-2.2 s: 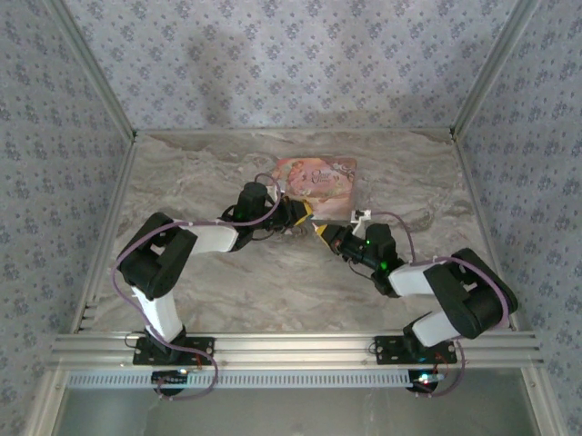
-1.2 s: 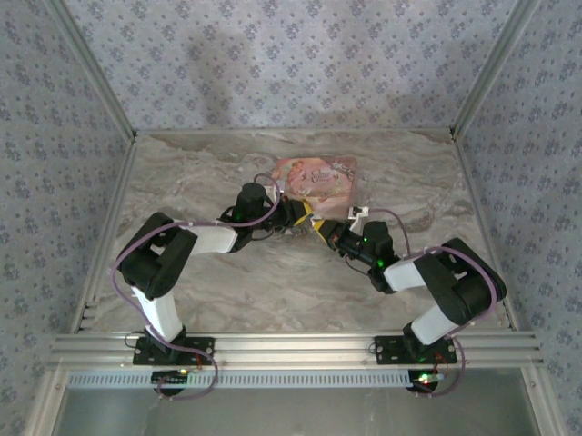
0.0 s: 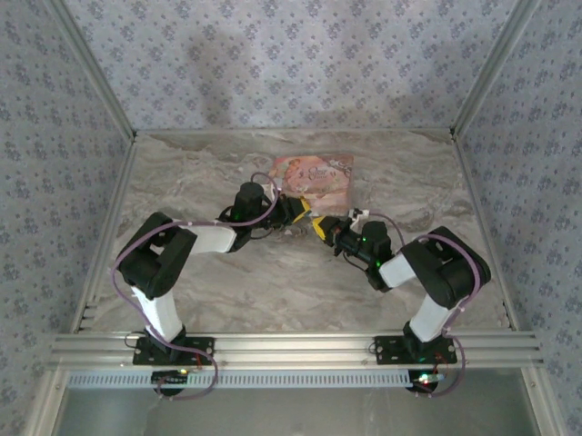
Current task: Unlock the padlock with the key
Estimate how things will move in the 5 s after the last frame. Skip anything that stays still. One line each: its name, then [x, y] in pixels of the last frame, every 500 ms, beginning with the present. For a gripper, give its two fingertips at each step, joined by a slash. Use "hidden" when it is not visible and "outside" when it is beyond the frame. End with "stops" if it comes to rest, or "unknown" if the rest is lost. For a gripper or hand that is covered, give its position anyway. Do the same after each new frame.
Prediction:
pink illustrated box: [311, 185] [311, 185] [309, 185] [305, 184] [305, 185] [308, 190] [314, 195] [320, 200] stops
small teal padlock: [307, 213] [307, 213] [307, 213] [305, 212] [303, 215] [303, 220] [306, 223] [310, 226] stops
small metal key: [312, 219] [312, 218] [311, 217] [309, 216] [307, 219] [307, 223] [311, 227] [315, 231] [316, 232] [315, 231] hidden
robot's left gripper: [308, 209]/[309, 208] [308, 210]/[308, 209] [308, 210]/[309, 209] [308, 207]/[308, 206] [305, 209]/[305, 208] [304, 217]/[305, 216] [310, 226]/[311, 225] [311, 225]/[312, 224] [313, 221]/[314, 220] stops
robot's right gripper: [315, 221]/[315, 221] [315, 220]/[315, 220] [314, 220]/[314, 220] [311, 213]/[311, 214] [309, 215]/[309, 215] [311, 222]/[311, 226] [324, 236]/[328, 240] [328, 238]/[335, 240] [319, 237]/[330, 234] [313, 234]/[326, 227] [311, 230]/[323, 222]

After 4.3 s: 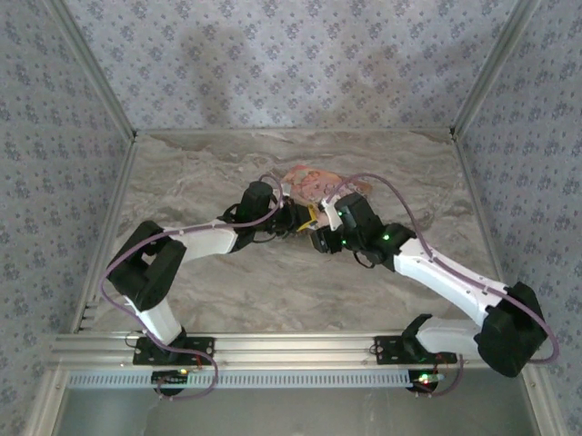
pink illustrated box: [323, 202] [323, 201] [323, 201] [324, 201] [320, 202] [315, 203] [312, 204] [310, 203] [309, 202] [309, 202] [301, 209]
small teal padlock: [312, 224] [311, 224] [311, 223] [310, 223] hidden hidden hidden hidden [301, 236] [301, 236] [302, 243]
small metal key: [315, 231] hidden hidden hidden hidden hidden hidden hidden [297, 247] [297, 247] [301, 251]
robot's left gripper: [314, 219]/[315, 218] [314, 218]/[315, 217] [314, 217]/[315, 216] [312, 216]/[313, 215] [304, 231]/[305, 230] [302, 239]/[306, 237] [296, 244]/[303, 241] [271, 227]/[283, 222] [254, 193]/[270, 187] [265, 197]/[280, 191] [259, 214]/[273, 208]
robot's right gripper: [314, 236]/[327, 230] [311, 230]/[323, 223] [311, 228]/[321, 221] [313, 225]/[315, 224] [313, 246]/[323, 241] [322, 252]/[332, 249] [328, 242]/[338, 240] [334, 234]/[344, 233] [336, 214]/[365, 216] [331, 200]/[354, 206] [318, 203]/[341, 207]

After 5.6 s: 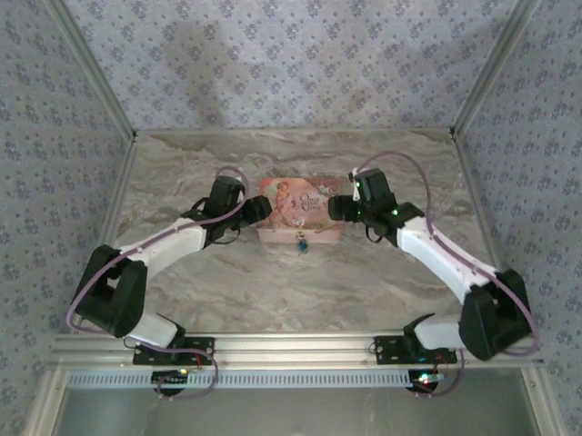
small teal padlock: [302, 243] [302, 243] hidden hidden hidden [301, 242] [299, 241] [292, 238] [288, 237] hidden hidden
robot's left gripper: [253, 213]/[268, 206] [252, 213]/[267, 207] [252, 214]/[267, 207] [252, 214]/[267, 208] [250, 213]/[265, 207] [249, 213]/[264, 206] [249, 214]/[264, 207] [250, 216]/[264, 209] [251, 214]/[265, 207] [250, 210]/[264, 203] [241, 215]/[255, 208]
robot's right gripper: [333, 205]/[359, 204] [312, 251]/[332, 243] [299, 255]/[317, 248] [300, 254]/[312, 249] [303, 254]/[305, 253] [306, 249]/[307, 249] [308, 248]/[308, 247] [300, 242]/[300, 241] [289, 234]/[289, 234] [282, 236]/[282, 235] [287, 232]/[288, 232]

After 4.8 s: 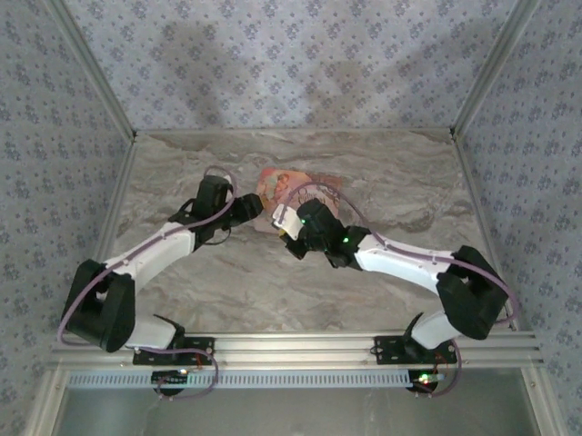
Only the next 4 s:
robot's left gripper: [245, 211]/[259, 204] [235, 222]/[250, 215] [239, 237]/[254, 230] [240, 237]/[255, 230] [237, 238]/[256, 230] [201, 210]/[232, 203] [154, 222]/[185, 215] [163, 214]/[193, 209] [163, 209]/[193, 205]
robot's right gripper: [282, 233]/[283, 232] [311, 234]/[311, 233] [367, 232]/[367, 231] [398, 240]/[399, 240] [378, 231]/[403, 238] [386, 204]/[420, 214] [410, 209]/[443, 218] [393, 209]/[425, 213] [390, 207]/[422, 210]

